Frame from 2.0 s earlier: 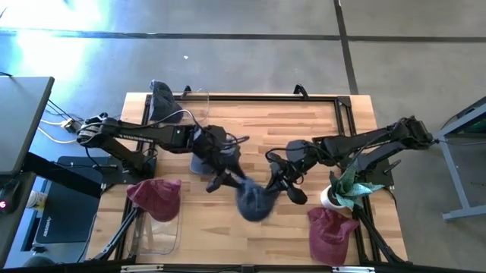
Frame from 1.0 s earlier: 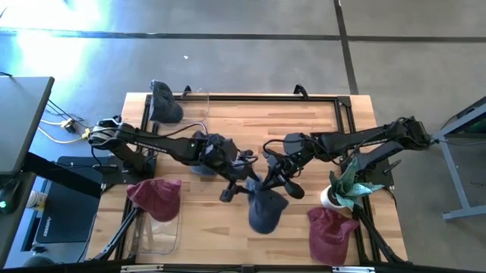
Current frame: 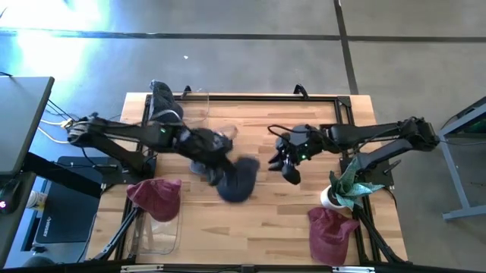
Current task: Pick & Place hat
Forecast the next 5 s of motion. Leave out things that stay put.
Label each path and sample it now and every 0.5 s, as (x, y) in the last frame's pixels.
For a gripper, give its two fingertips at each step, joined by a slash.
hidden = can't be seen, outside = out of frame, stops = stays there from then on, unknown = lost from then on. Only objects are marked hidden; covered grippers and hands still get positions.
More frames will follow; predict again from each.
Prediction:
dark blue cap: (238, 180) (196, 96) (176, 103) (173, 103) (170, 103) (166, 102) stops
robot's left gripper: (237, 169)/(237, 169) (199, 91)/(200, 91) (173, 81)/(174, 81) (166, 95)/(166, 95) (161, 93)/(162, 93) (155, 83)/(165, 83) (175, 103)/(178, 104) (170, 103)/(171, 103) (208, 121)/(209, 121) (230, 158)/(230, 159) (231, 188)/(231, 189)
robot's right gripper: (268, 170)/(268, 164) (268, 152)/(268, 145) (269, 143)/(269, 137) (267, 129)/(268, 123) (267, 127)/(268, 121) (267, 132)/(268, 125) (269, 137)/(269, 130) (271, 139)/(271, 133) (275, 147)/(276, 142) (295, 201)/(292, 190) (310, 222)/(310, 209)

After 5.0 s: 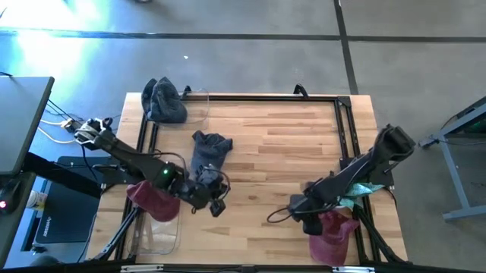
maroon cap: (330, 235) (330, 236) (317, 231) (295, 220) (274, 208) (257, 199) (258, 198) (259, 197) stops
robot's left gripper: (231, 188)/(231, 189) (230, 190)/(230, 191) (229, 190)/(229, 191) (223, 179)/(223, 180) (222, 187)/(223, 188) (221, 202)/(221, 203) (221, 213)/(222, 214) (224, 207)/(224, 208) (236, 186)/(238, 188) (240, 188)/(245, 196) (242, 197)/(245, 203)
robot's right gripper: (310, 222)/(310, 209) (313, 219)/(313, 213) (299, 218)/(299, 217) (256, 190)/(256, 189) (281, 195)/(281, 189) (262, 212)/(261, 200) (262, 207)/(260, 202) (266, 186)/(267, 185) (292, 172)/(293, 172) (292, 178)/(293, 178) (290, 182)/(290, 182)

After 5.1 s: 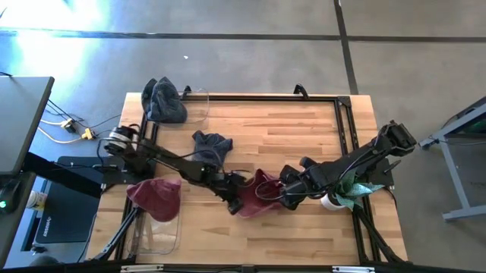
maroon cap: (260, 194) (258, 195) (261, 200) (264, 205) (261, 209) (257, 207) (253, 205) (251, 205) (254, 205) (256, 203) (262, 188)
robot's left gripper: (241, 201)/(244, 206) (238, 184)/(244, 192) (243, 198)/(245, 202) (244, 208)/(244, 208) (239, 210)/(239, 210) (240, 204)/(240, 204) (239, 199)/(239, 199) (234, 199)/(234, 199) (235, 199)/(235, 199) (237, 201)/(237, 201) (243, 182)/(243, 182)
robot's right gripper: (290, 182)/(290, 181) (281, 184)/(282, 183) (283, 180)/(283, 180) (295, 170)/(297, 168) (285, 181)/(289, 174) (263, 202)/(263, 202) (255, 208)/(255, 208) (267, 198)/(267, 198) (280, 173)/(280, 173) (277, 177)/(277, 177) (277, 198)/(280, 193)

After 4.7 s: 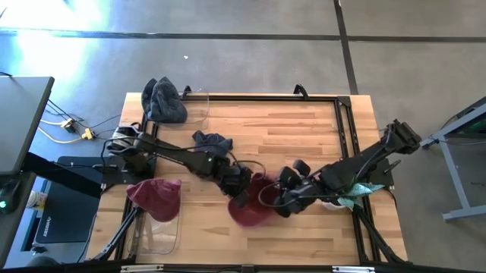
maroon cap: (256, 201) (266, 179) (262, 212) (260, 235) (262, 228) (263, 218) (259, 201) (257, 193) (258, 189) stops
robot's left gripper: (240, 196)/(240, 197) (245, 179)/(245, 179) (240, 199)/(240, 199) (241, 213)/(240, 213) (244, 203)/(244, 203) (235, 188)/(235, 194) (222, 176)/(226, 184) (229, 181)/(231, 184) (229, 182)/(231, 187) (229, 180)/(230, 185) (229, 165)/(232, 169)
robot's right gripper: (275, 186)/(276, 185) (280, 202)/(284, 195) (271, 198)/(273, 186) (257, 210)/(254, 198) (249, 207)/(249, 200) (258, 191)/(258, 190) (267, 179)/(267, 179) (267, 167)/(268, 167) stops

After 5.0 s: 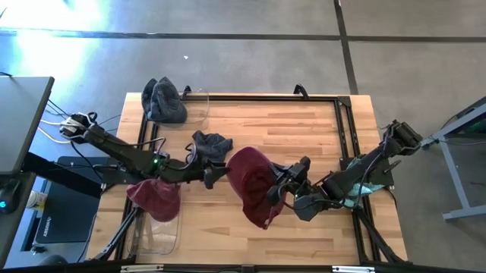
maroon cap: (257, 186) (257, 187) (249, 179) (241, 171) (238, 163) (241, 157) (242, 161) (245, 170) (251, 178) stops
robot's left gripper: (229, 165)/(232, 169) (236, 172)/(237, 174) (230, 166)/(231, 166) (222, 146)/(222, 146) (222, 147)/(222, 147) (225, 139)/(225, 139) (225, 143)/(226, 143) (227, 150)/(227, 150) (243, 165)/(243, 165) stops
robot's right gripper: (268, 164)/(269, 163) (268, 164)/(269, 163) (273, 191)/(275, 183) (271, 214)/(270, 209) (254, 186)/(254, 185) (257, 200)/(252, 190) (255, 194)/(253, 192) (259, 188)/(259, 188) (257, 185)/(257, 185) (256, 179)/(258, 173) (263, 205)/(263, 201)

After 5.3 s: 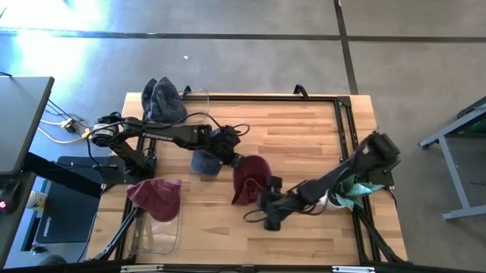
maroon cap: (252, 180) (251, 183) (253, 180) (255, 182) (257, 189) (263, 180) (270, 184) (274, 183) (262, 162) (259, 158) (255, 157)
robot's left gripper: (243, 167)/(243, 167) (243, 173)/(243, 173) (240, 167)/(240, 167) (246, 167)/(246, 167) (246, 174)/(246, 174) (250, 168)/(250, 168) (247, 158)/(249, 160) (246, 154)/(247, 158) (250, 185)/(251, 187) (250, 168)/(250, 168) (243, 154)/(243, 154)
robot's right gripper: (257, 204)/(257, 203) (254, 187)/(254, 187) (264, 196)/(265, 192) (265, 183)/(266, 180) (272, 163)/(276, 156) (266, 168)/(267, 163) (271, 168)/(271, 168) (274, 163)/(274, 164) (266, 149)/(267, 149) stops

